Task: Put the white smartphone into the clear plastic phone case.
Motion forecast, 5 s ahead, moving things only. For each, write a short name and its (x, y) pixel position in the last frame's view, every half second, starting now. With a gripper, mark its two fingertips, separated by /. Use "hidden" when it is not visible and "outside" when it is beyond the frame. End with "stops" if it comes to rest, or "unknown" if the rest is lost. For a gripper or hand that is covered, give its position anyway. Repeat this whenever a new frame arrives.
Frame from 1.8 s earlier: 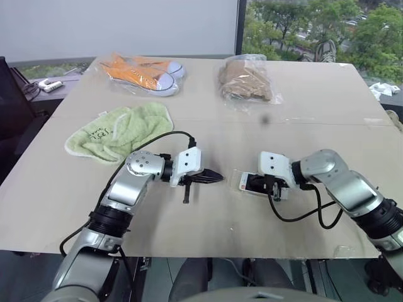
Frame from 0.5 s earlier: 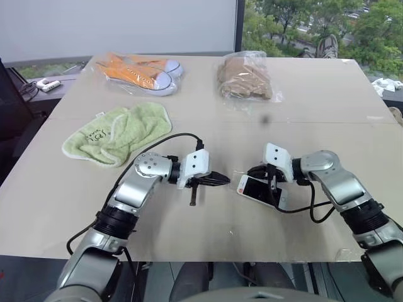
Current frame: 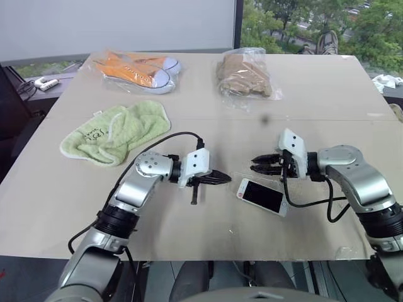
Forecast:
white smartphone: (263, 197) (263, 196) (263, 199) (263, 200) (263, 200) (263, 200) (262, 200) (262, 201) (260, 200) (259, 195) (262, 189)
left gripper: (231, 178)/(231, 181) (229, 179)/(229, 182) (229, 179)/(228, 181) (229, 179)/(228, 181) (229, 179)/(229, 181) (230, 178)/(230, 181) (228, 181)/(227, 184) (223, 186)/(222, 189) (220, 188)/(219, 191) (220, 184)/(219, 186) (225, 180)/(225, 183)
right gripper: (250, 167)/(251, 160) (270, 207)/(273, 179) (277, 215)/(280, 186) (276, 219)/(278, 189) (275, 216)/(280, 188) (277, 217)/(280, 187) (277, 216)/(280, 186) (277, 216)/(279, 189) (275, 216)/(277, 189) (275, 213)/(277, 186) (278, 205)/(281, 180)

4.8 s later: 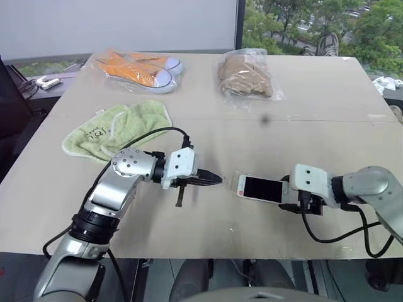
left gripper: (222, 179)/(222, 182) (230, 181)/(229, 184) (238, 183)/(237, 186) (244, 183)/(244, 185) (244, 180)/(243, 183) (245, 179)/(244, 181) (245, 179)/(245, 181) (240, 179)/(240, 181) (232, 182)/(231, 185) stops
right gripper: (278, 206)/(281, 180) (277, 204)/(280, 179) (275, 202)/(280, 178) (274, 201)/(279, 177) (274, 201)/(279, 177) (275, 202)/(279, 178) (268, 193)/(272, 172) (268, 186)/(269, 177) (278, 180)/(278, 176) (289, 195)/(292, 181) (292, 195)/(293, 190)

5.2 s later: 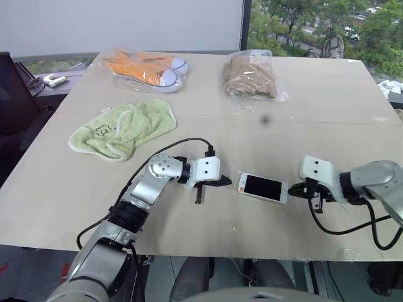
white smartphone: (263, 187) (263, 187) (263, 187) (260, 186) (256, 185) (257, 184) (257, 180) stops
left gripper: (232, 181)/(231, 184) (232, 181)/(231, 184) (232, 181)/(232, 184) (232, 181)/(232, 184) (232, 181)/(231, 184) (235, 180)/(234, 183) (244, 177)/(243, 180) (250, 176)/(250, 179) (249, 177)/(248, 180) (247, 178)/(246, 181) (246, 179)/(245, 182)
right gripper: (288, 193)/(288, 190) (289, 193)/(290, 191) (290, 194)/(291, 191) (285, 192)/(285, 189) (280, 190)/(280, 187) (282, 190)/(282, 188) (282, 188)/(283, 185) (279, 184)/(280, 181) (272, 188)/(273, 185) (265, 191)/(266, 188) (270, 192)/(271, 190)

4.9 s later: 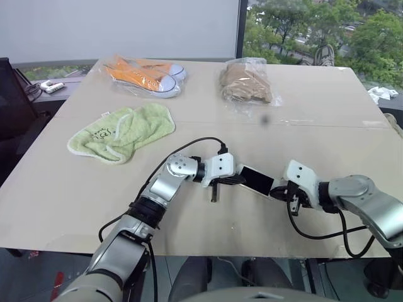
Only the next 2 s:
left gripper: (246, 179)/(245, 182) (246, 179)/(245, 182) (227, 174)/(228, 179) (197, 167)/(200, 173) (178, 165)/(186, 179)
right gripper: (269, 194)/(270, 191) (272, 185)/(272, 183) (284, 185)/(286, 180) (302, 188)/(308, 177) (313, 199)/(322, 180)

